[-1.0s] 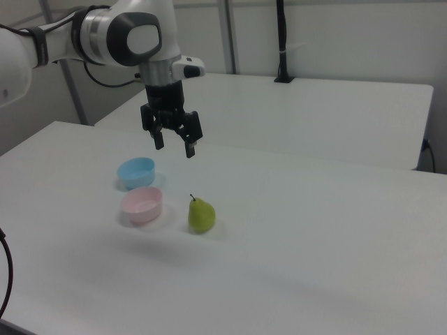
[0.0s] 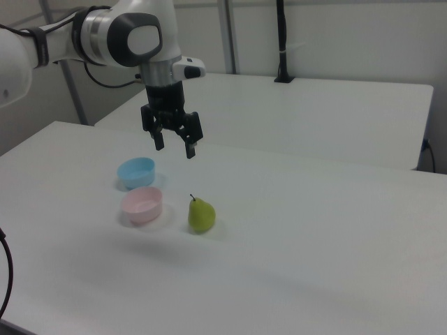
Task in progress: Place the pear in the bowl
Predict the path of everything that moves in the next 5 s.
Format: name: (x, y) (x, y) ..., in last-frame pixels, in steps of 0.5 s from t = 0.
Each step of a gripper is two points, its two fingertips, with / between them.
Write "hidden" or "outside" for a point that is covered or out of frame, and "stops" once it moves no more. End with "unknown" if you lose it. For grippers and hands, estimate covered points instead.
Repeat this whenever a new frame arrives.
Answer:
green pear: (201, 215) (201, 215) (201, 215) (200, 215) (191, 208) (171, 190) (151, 172) (144, 183) (138, 198) (137, 201) (136, 201)
gripper: (191, 157)/(163, 150) (200, 173)/(171, 167) (211, 200)/(183, 194) (213, 214)/(184, 209) (207, 217)/(187, 214) (203, 188)/(184, 185) (162, 175)/(143, 172) (148, 187)/(129, 185) (150, 196)/(123, 194) (155, 170)/(128, 166) (186, 160)/(158, 153)

